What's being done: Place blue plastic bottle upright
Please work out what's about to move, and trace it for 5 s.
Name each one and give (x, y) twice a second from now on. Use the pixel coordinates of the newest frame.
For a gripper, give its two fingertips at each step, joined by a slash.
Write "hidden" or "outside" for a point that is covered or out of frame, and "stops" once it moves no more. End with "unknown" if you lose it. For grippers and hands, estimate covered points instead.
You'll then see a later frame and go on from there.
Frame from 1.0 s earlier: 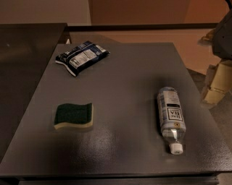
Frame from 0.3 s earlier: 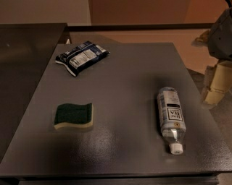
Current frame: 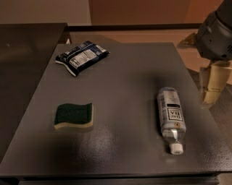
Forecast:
clear plastic bottle with white cap: (171, 119) (171, 119) (171, 119) (171, 119) (171, 119) (171, 119) (169, 116) (166, 113) (162, 109) (145, 96) (129, 83)
robot gripper with beige fingers: (178, 46)/(205, 107) (164, 53)/(207, 108) (154, 67)/(211, 112) (147, 85)/(216, 118) (140, 104)/(215, 121) (143, 117)/(207, 123) (145, 119)/(197, 122) (145, 117)/(187, 119) (146, 114)/(176, 117) (128, 98)/(154, 108) (112, 81)/(134, 99)

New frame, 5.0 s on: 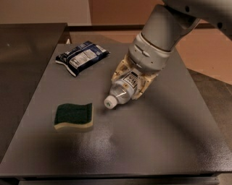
clear plastic bottle with white cap: (129, 83) (118, 74) (109, 65) (107, 56) (105, 45) (110, 43) (114, 40) (121, 44) (127, 50) (129, 54) (129, 56)
robot gripper with beige fingers: (112, 81)/(134, 99) (104, 65)/(118, 87) (98, 52)/(105, 76) (99, 42)/(101, 65) (100, 32)/(99, 53) (107, 30)/(104, 50) (114, 27)/(109, 47) (120, 33)/(116, 51) (127, 38)/(123, 55) (129, 42)/(126, 59) (130, 44)/(126, 61)

